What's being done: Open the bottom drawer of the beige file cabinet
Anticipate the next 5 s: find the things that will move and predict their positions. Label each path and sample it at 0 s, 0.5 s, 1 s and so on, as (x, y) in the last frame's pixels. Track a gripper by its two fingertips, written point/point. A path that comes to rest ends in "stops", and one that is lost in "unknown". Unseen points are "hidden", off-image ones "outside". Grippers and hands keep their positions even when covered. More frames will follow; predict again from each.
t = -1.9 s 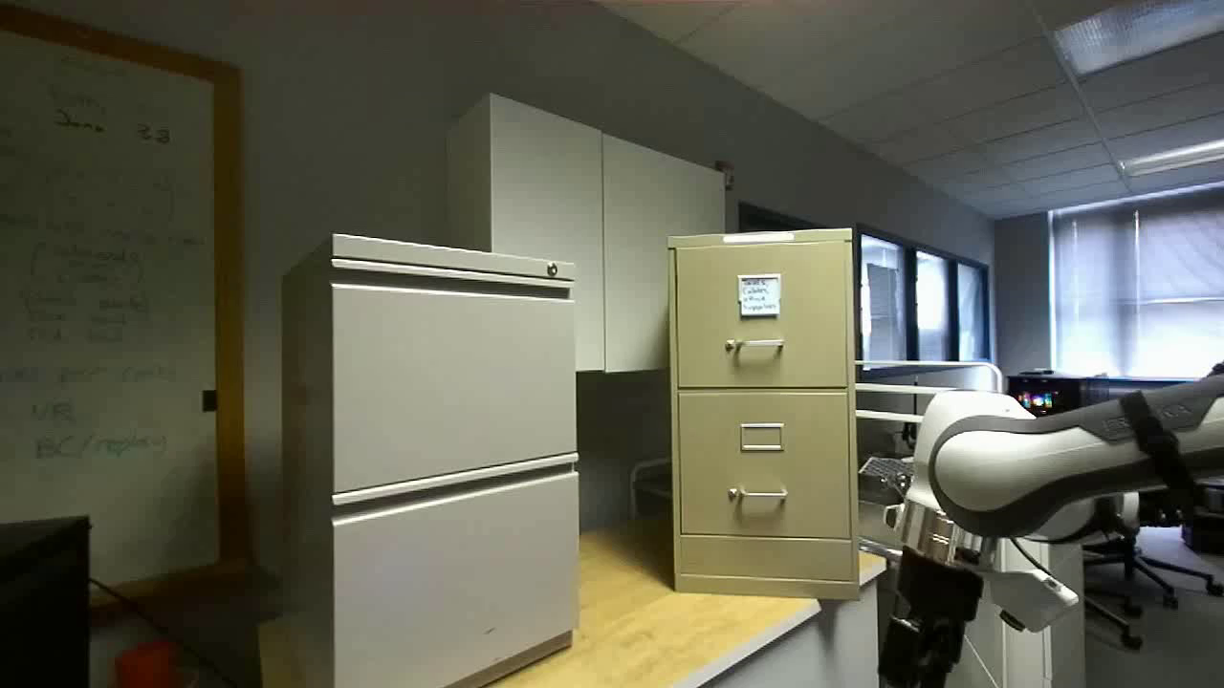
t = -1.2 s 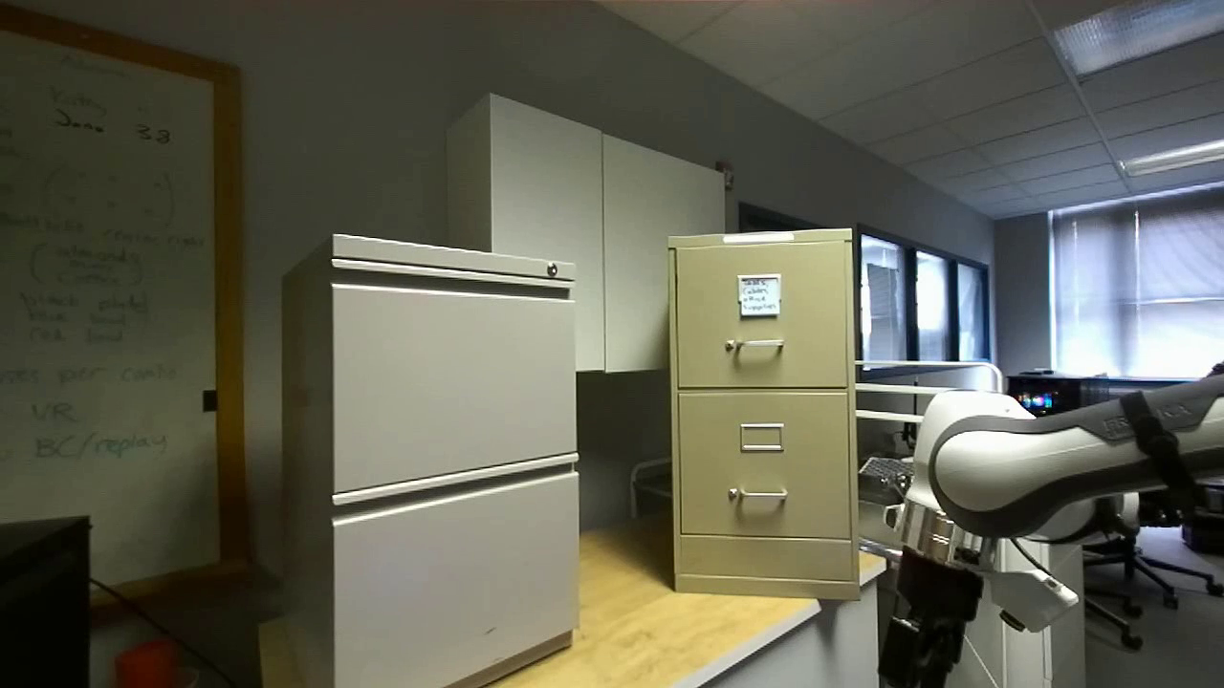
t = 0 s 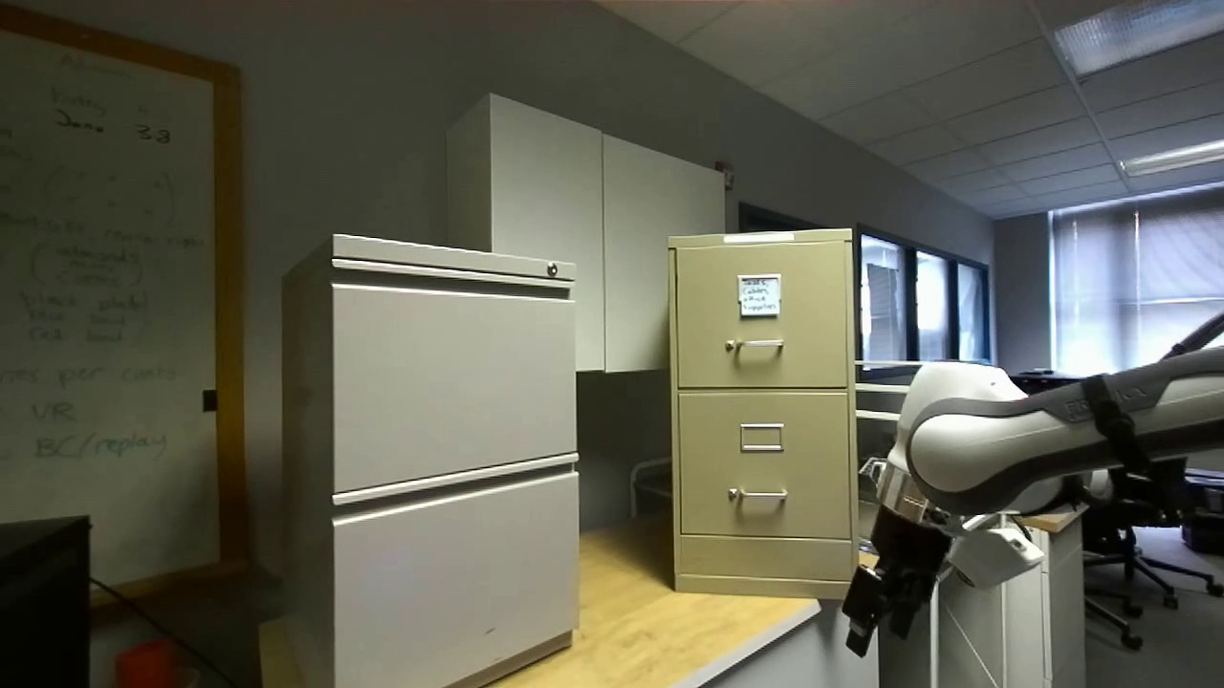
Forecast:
gripper: (897, 635)/(858, 651) (854, 542)/(819, 566) (811, 489)/(782, 517) (781, 484)/(757, 514) (775, 465)/(756, 496) (773, 472)/(757, 504) (770, 478)/(755, 509) (771, 476)/(756, 507) (767, 489)/(752, 519) (764, 498)/(748, 526) (764, 498)/(756, 510)

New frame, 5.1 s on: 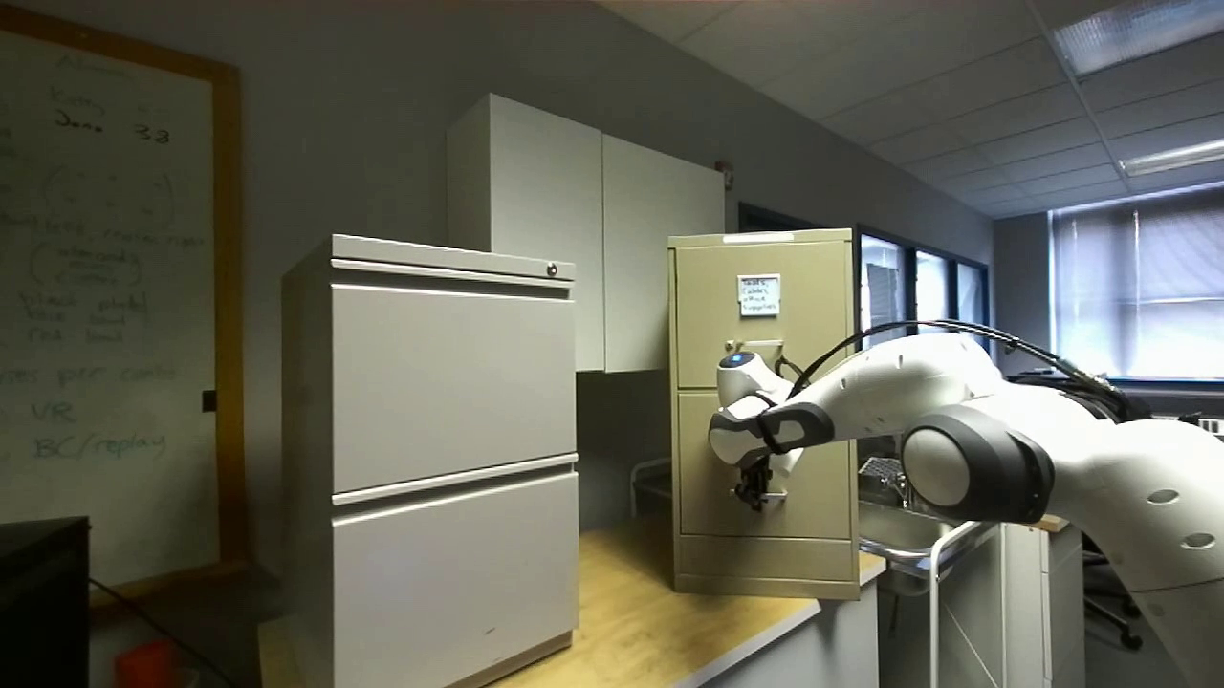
beige file cabinet drawer: (763, 464) (763, 464) (763, 464) (763, 465) (765, 467) (768, 471) (771, 478) (777, 488) (784, 499) (793, 515) (802, 531)
gripper: (764, 498)/(759, 506) (763, 498)/(759, 506) (761, 499)/(758, 506) (760, 500)/(758, 506) (760, 501)/(759, 508) (763, 507)/(763, 512) (768, 518)/(769, 522) (774, 530)/(775, 535) (782, 547)/(783, 552) (792, 571)/(794, 578) (806, 603)/(813, 623)

